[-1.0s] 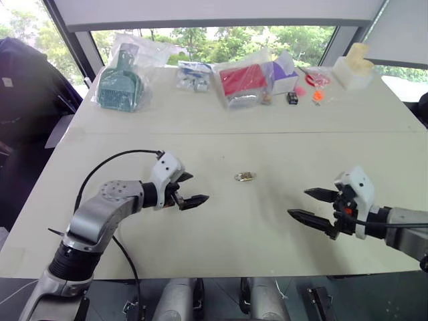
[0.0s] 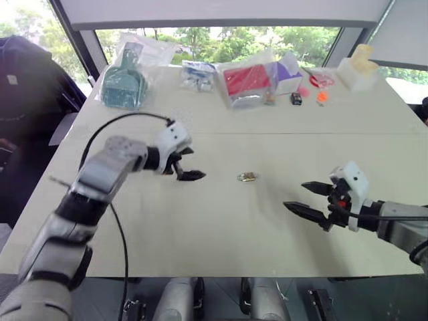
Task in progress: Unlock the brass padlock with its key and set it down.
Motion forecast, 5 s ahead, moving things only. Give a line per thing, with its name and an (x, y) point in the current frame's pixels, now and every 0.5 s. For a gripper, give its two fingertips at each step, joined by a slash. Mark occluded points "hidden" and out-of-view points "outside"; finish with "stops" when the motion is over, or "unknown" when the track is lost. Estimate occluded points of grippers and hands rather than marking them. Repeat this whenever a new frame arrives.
brass padlock: (247, 177) (247, 177) (248, 177) (243, 149) (244, 140) (245, 138) (240, 135) (236, 126) (242, 125) (247, 125) (245, 129)
small metal key: (257, 176) (257, 176) (258, 177) (254, 148) (257, 138) (257, 136) (253, 133) (248, 124) (257, 125) (263, 122) hidden
left gripper: (195, 152)/(206, 175) (248, 161)/(255, 183) (250, 169)/(253, 181) (245, 143)/(247, 155) (248, 133)/(250, 147) (249, 132)/(251, 145) (245, 129)/(246, 141) (240, 131)/(241, 118) (248, 131)/(249, 118) (253, 132)/(255, 117) (249, 130)/(251, 123)
right gripper: (283, 203)/(301, 185) (284, 200)/(308, 187) (286, 197)/(311, 185) (270, 170)/(290, 161) (257, 144)/(272, 140) (255, 136)/(259, 134) (249, 132)/(252, 131) (245, 124)/(247, 122) (259, 120)/(263, 119) (250, 125)/(259, 124) (247, 125)/(252, 124)

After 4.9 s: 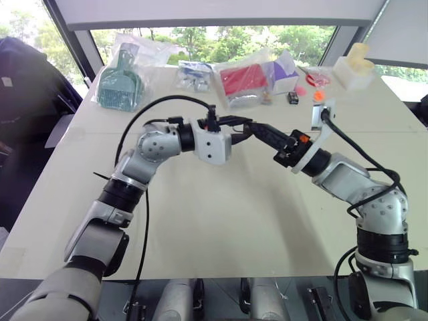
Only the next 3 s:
brass padlock: (245, 128) (245, 132) (246, 133) (242, 131) (239, 135) (239, 139) (249, 156)
left gripper: (251, 134)/(253, 120) (239, 112)/(245, 136) (232, 100)/(241, 131) (231, 107)/(240, 137) (232, 106)/(239, 135) (223, 109)/(234, 135) (199, 145)/(208, 167)
right gripper: (247, 124)/(252, 123) (247, 129)/(251, 127) (249, 131)/(252, 129) (246, 128)/(249, 126) (241, 132)/(245, 130) (241, 139)/(245, 137) (251, 156)/(255, 154)

